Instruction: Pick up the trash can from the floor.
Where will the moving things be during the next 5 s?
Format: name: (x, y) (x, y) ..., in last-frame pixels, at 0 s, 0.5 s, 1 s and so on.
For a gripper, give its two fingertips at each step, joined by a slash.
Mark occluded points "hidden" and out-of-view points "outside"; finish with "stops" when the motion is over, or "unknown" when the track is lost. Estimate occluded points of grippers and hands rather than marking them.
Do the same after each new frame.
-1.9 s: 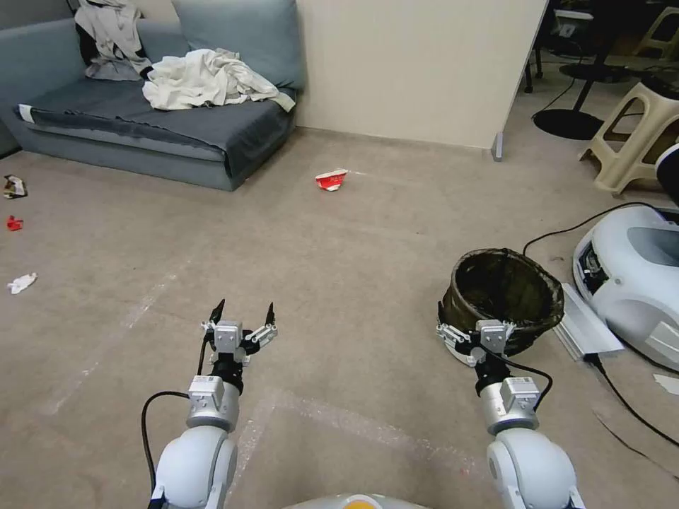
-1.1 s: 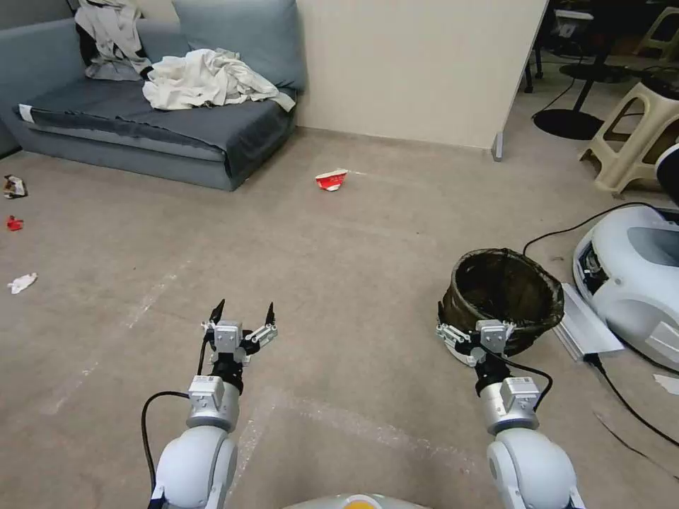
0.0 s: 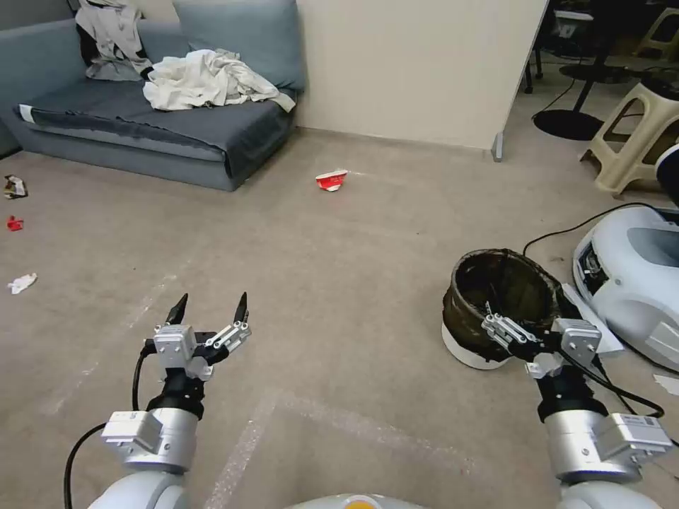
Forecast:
trash can with black liner: (501, 308) (478, 300) (423, 286) (401, 284) (379, 282) (367, 289) (369, 308) (372, 330) (374, 341) (375, 349) (376, 357)
robot's left gripper: (188, 295)/(247, 293) (193, 299)/(250, 296) (195, 299)/(252, 297) (196, 299)/(252, 296) (196, 298)/(252, 296) (197, 298)/(253, 296) (197, 298)/(253, 295) (197, 298)/(253, 296) (197, 297)/(254, 295) (210, 293)/(263, 292) (270, 303)/(314, 307)
robot's right gripper: (562, 286)/(493, 279) (553, 285)/(487, 278) (550, 286)/(485, 279) (551, 286)/(486, 279) (547, 286)/(482, 280) (549, 286)/(484, 280) (549, 286)/(484, 280) (551, 286)/(485, 279) (552, 286)/(487, 279) (546, 287)/(481, 281) (545, 292)/(482, 285)

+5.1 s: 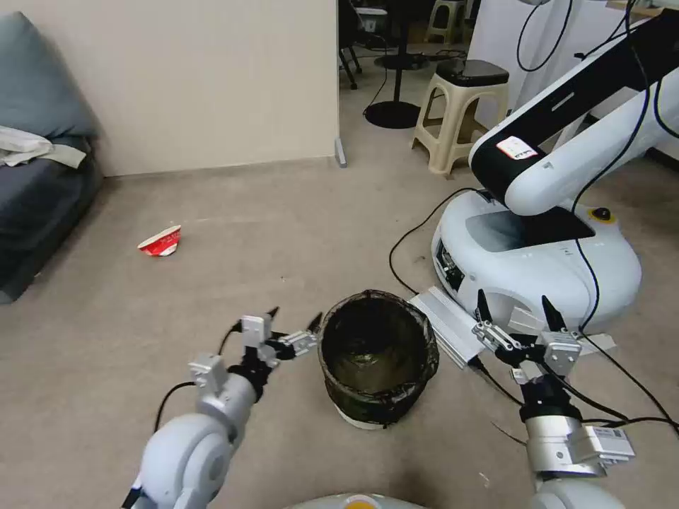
trash can with black liner: (377, 358) (377, 358) (377, 358) (377, 358) (377, 358) (375, 358) (375, 360) (370, 352) (365, 341) (362, 333) (354, 333)
robot's left gripper: (280, 308)/(323, 313) (304, 328)/(345, 332) (302, 325)/(342, 330) (307, 325)/(347, 333) (317, 331)/(356, 339) (320, 335)/(344, 339) (326, 336)/(330, 337) (320, 329)/(321, 329) (314, 318)/(315, 318) (309, 310)/(309, 310) (291, 314)/(292, 314)
robot's right gripper: (547, 293)/(483, 286) (553, 297)/(489, 289) (555, 298)/(490, 290) (556, 299)/(491, 290) (559, 300)/(494, 291) (560, 300)/(495, 291) (560, 300)/(494, 291) (556, 301)/(491, 292) (558, 300)/(493, 292) (560, 298)/(493, 289) (561, 293)/(494, 285)

